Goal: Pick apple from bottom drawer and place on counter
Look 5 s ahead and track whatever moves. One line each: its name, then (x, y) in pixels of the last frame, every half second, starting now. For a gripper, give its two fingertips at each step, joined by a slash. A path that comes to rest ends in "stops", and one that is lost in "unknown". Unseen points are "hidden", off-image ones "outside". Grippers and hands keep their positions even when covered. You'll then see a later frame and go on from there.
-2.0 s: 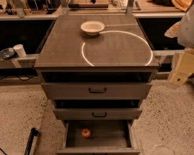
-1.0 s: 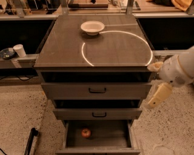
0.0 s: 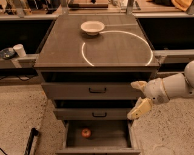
robot gripper: (132, 84)/(129, 117) (126, 95)/(118, 129) (116, 110)/(103, 146) (110, 110)/(98, 146) (109, 111)/(97, 146) (106, 119)/(95, 154) (105, 123)/(95, 154) (103, 124)/(94, 154) (98, 126)/(89, 154) (93, 128)/(84, 154) (90, 128)/(80, 153)

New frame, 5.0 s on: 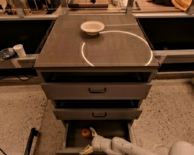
red apple: (86, 133) (86, 133) (86, 133) (86, 133) (86, 133) (86, 133) (86, 133) (86, 133) (87, 134) (93, 134) (97, 132)
robot gripper: (90, 128)/(80, 153) (89, 127)/(81, 147) (92, 124)/(82, 145) (92, 123)/(84, 143) (91, 124)/(83, 141) (89, 125)/(83, 140) (87, 127)/(83, 138) (88, 127)/(84, 138) (88, 127)/(85, 139) (94, 127)/(91, 140) (97, 125)/(95, 139)

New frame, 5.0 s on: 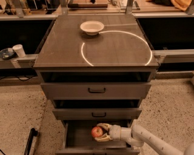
red apple: (97, 132) (98, 132) (104, 127) (106, 129) (111, 120) (117, 105) (123, 91) (118, 80) (113, 69) (110, 69) (109, 69)
robot gripper: (97, 125)/(95, 139) (98, 125)/(97, 140) (103, 120)/(102, 135) (106, 120)/(104, 138) (110, 109)/(109, 129) (115, 94)/(115, 115) (120, 79)/(121, 101) (115, 69)/(116, 89) (110, 60)/(112, 77) (107, 60)/(109, 77) (105, 60)/(108, 78)

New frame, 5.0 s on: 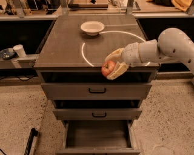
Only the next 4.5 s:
red apple: (109, 69) (104, 68) (102, 64) (100, 54) (98, 48) (97, 48) (96, 47) stops
robot gripper: (105, 60)/(108, 78) (99, 58)/(103, 77) (97, 54)/(101, 74) (97, 44)/(97, 63) (98, 40)/(93, 56) (98, 40)/(92, 54) (98, 40)/(91, 52) (99, 38)/(92, 50) (105, 34)/(92, 52) (110, 32)/(91, 56)

